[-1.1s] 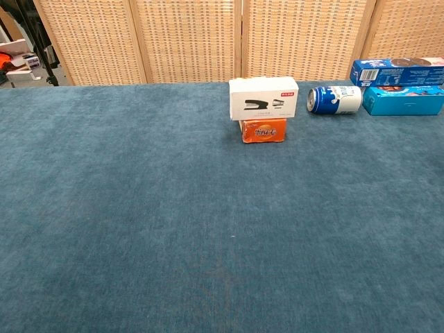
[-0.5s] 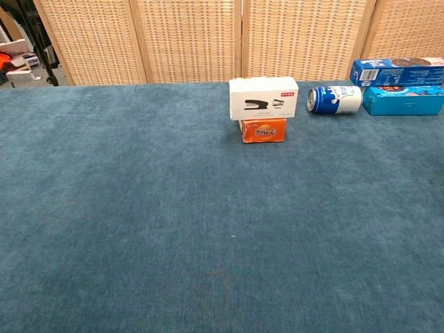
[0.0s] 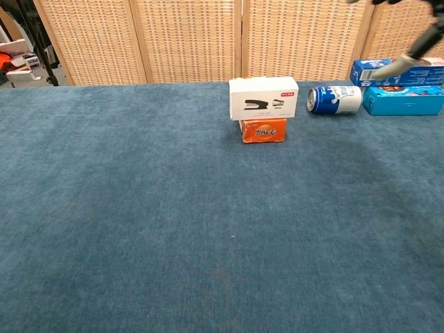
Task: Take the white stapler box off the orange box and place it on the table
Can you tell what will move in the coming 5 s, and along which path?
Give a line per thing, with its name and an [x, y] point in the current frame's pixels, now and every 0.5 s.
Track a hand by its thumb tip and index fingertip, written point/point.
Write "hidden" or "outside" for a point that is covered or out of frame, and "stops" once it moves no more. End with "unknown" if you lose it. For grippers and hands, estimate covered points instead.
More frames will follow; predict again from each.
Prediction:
white stapler box: [264, 99] [264, 99] [263, 99] [253, 83] [333, 84] [394, 161] [400, 190] [390, 185] [382, 182] [382, 182] [377, 177]
five-fingered robot hand: [373, 76]/[348, 1] [305, 105]/[284, 49] [275, 105]/[270, 80] [265, 88]/[264, 65] [352, 88]/[342, 60] [417, 163]/[397, 138] [428, 183]/[400, 165] [427, 172]/[381, 128] [421, 173]/[376, 121] [403, 196]/[372, 153] [400, 188]/[376, 157]

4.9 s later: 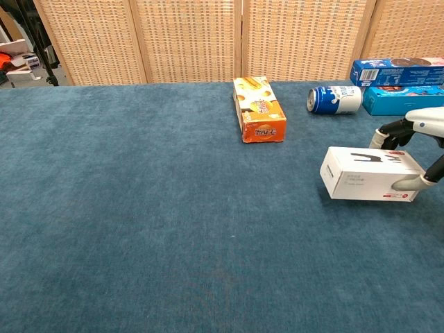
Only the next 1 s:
white stapler box: [373, 173] [393, 193] [384, 203]
five-fingered robot hand: [393, 187]/[371, 153] [425, 196]/[393, 177] [413, 196]/[373, 180]

